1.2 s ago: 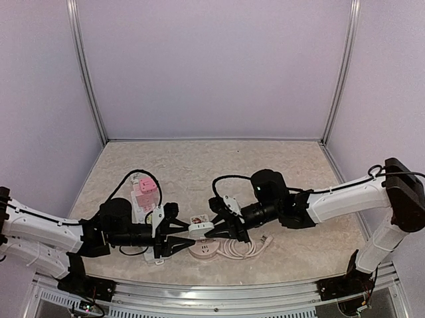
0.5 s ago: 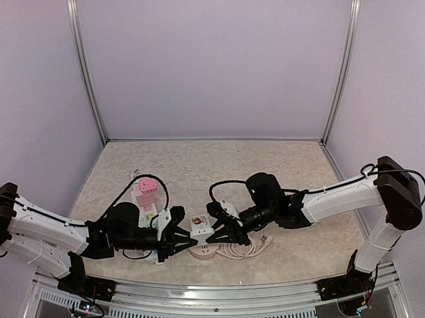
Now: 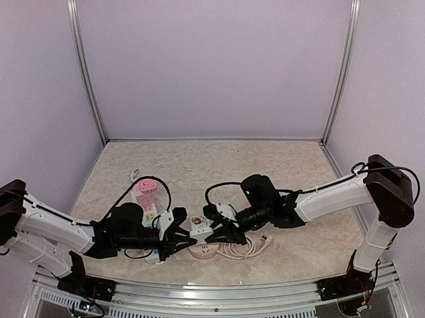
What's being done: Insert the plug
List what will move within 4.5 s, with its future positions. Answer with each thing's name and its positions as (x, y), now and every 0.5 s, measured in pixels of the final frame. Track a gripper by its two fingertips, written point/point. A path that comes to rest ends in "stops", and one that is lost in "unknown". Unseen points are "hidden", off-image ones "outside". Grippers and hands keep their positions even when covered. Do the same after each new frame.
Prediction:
white plug adapter: (201, 235) (205, 233) (204, 234) (202, 237) (202, 239) (203, 239) (203, 239) (205, 239) stops
robot's left gripper: (194, 236)/(196, 240) (198, 234)/(199, 238) (196, 235)/(197, 239) (194, 238)/(196, 241) (195, 240)/(196, 244) (196, 240)/(197, 243) (196, 239)/(197, 243) (198, 240)/(199, 244) (197, 243)/(199, 246) (196, 243)/(202, 258)
robot's right gripper: (206, 241)/(205, 235) (212, 241)/(211, 232) (212, 241)/(211, 235) (213, 240)/(212, 230) (213, 239)/(213, 236) (214, 239)/(213, 235) (214, 238)/(214, 235) (215, 239)/(215, 236) (214, 241)/(214, 238) (215, 247)/(215, 236)

